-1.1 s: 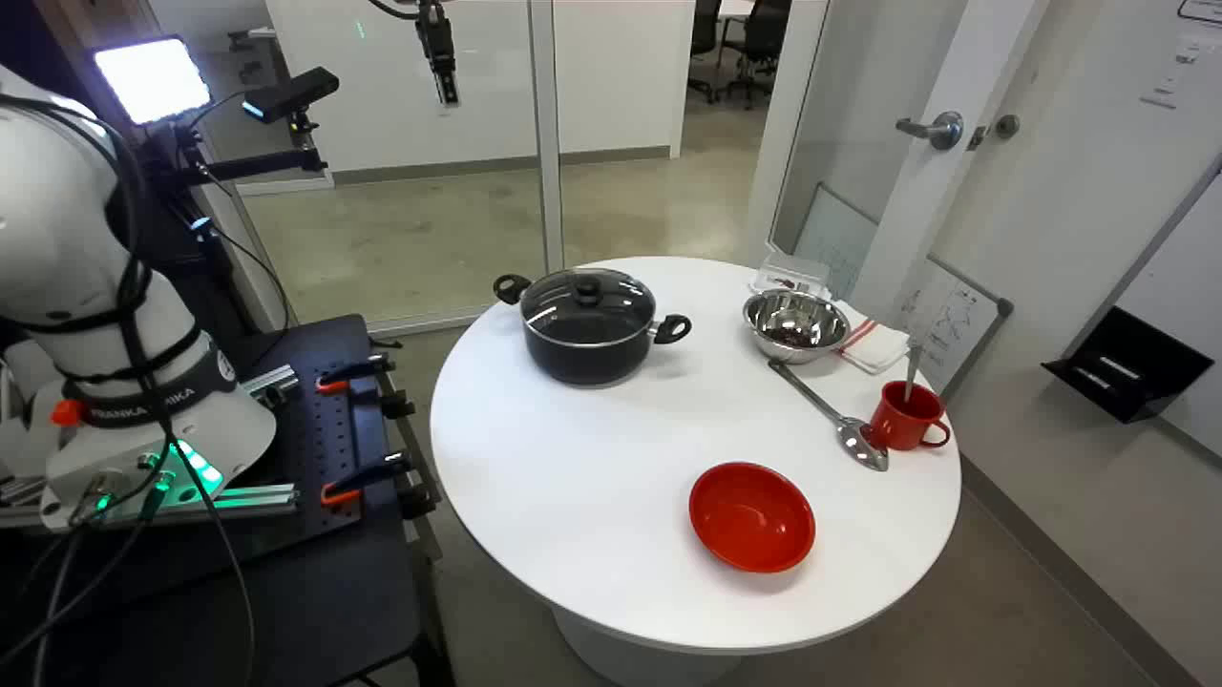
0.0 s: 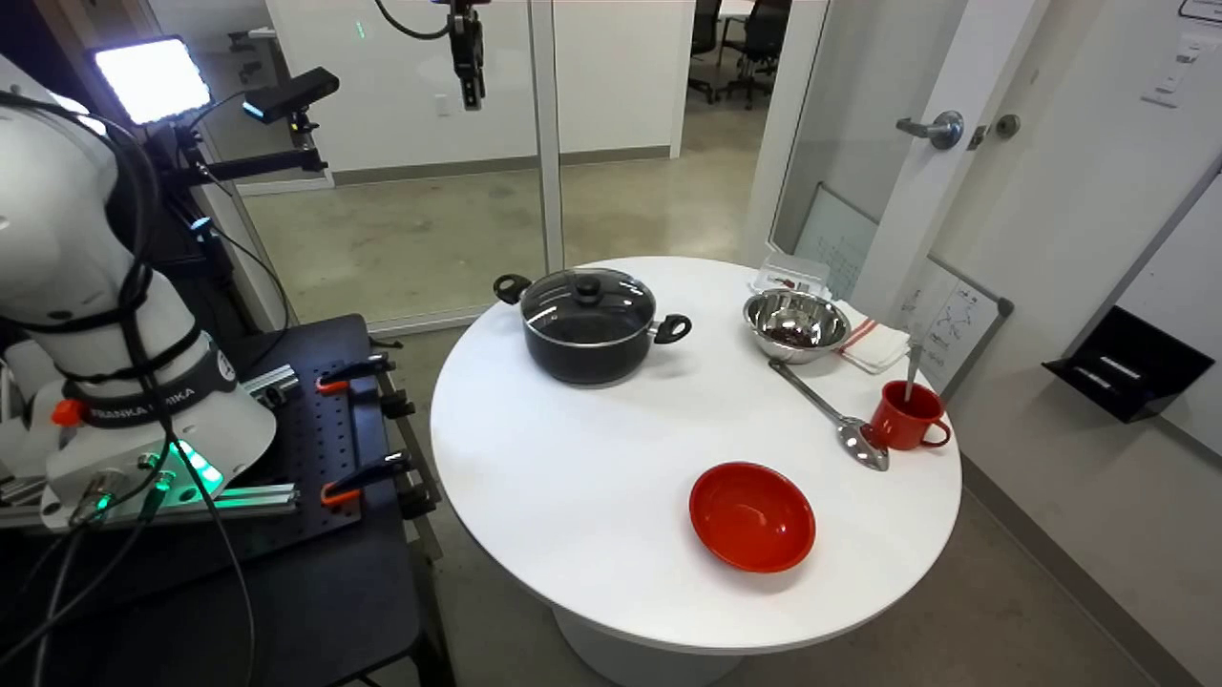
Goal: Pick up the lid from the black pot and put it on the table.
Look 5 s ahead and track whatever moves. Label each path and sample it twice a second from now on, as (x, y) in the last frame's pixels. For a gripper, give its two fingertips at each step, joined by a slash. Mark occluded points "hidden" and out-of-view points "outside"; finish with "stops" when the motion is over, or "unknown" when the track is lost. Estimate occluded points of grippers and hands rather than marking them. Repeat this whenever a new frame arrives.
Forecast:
gripper: (475, 109)/(479, 99) (532, 149)/(541, 135) (545, 187)/(566, 170) (561, 200)/(589, 179) (561, 232)/(589, 215) (572, 231)/(602, 214) (572, 232)/(602, 215) (568, 253)/(604, 233) (547, 266)/(583, 243) (559, 269)/(594, 245) (577, 273)/(612, 250)

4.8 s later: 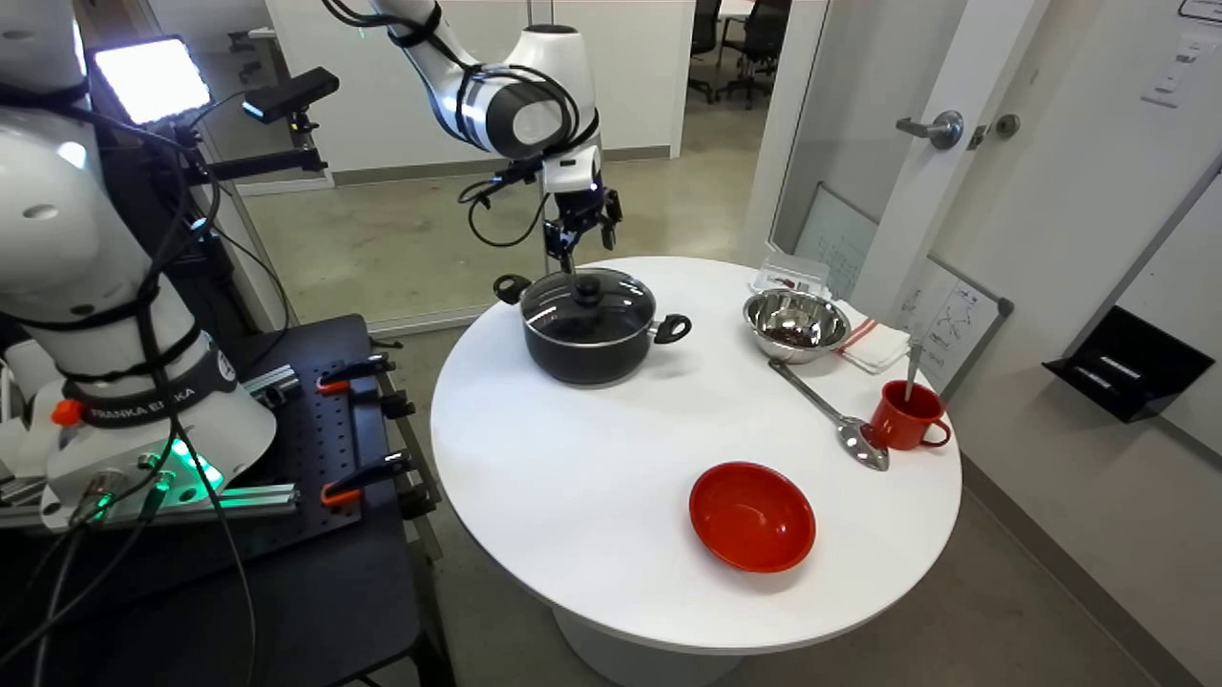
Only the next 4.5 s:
gripper: (573, 272)/(608, 248) (580, 283)/(614, 261) (579, 291)/(615, 272) (570, 292)/(606, 276) (567, 297)/(604, 283) (565, 296)/(603, 282) (566, 295)/(603, 281) (578, 295)/(602, 286) stops

